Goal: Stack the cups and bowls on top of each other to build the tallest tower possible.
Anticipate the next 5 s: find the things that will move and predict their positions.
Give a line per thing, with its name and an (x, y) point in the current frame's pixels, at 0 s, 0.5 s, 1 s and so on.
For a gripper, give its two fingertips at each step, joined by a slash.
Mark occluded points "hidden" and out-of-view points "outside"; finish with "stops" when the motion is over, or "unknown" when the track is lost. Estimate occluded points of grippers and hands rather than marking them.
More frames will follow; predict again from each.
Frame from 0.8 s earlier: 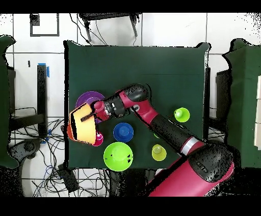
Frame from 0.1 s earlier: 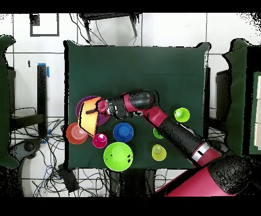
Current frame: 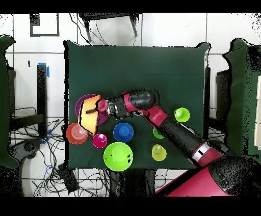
large orange bowl: (89, 115) (88, 112) (86, 109) (83, 105) (81, 98) (80, 87) (81, 78) (87, 75) (93, 74) (96, 74) (97, 73)
gripper: (87, 112)/(87, 112) (87, 111)/(87, 111) (86, 109)/(86, 109) (82, 105)/(82, 105) (79, 94)/(79, 94) (79, 82)/(79, 82) (79, 71)/(79, 71) (86, 69)/(86, 69) (95, 71)/(95, 71) (98, 72)/(98, 72) (99, 73)/(99, 73)

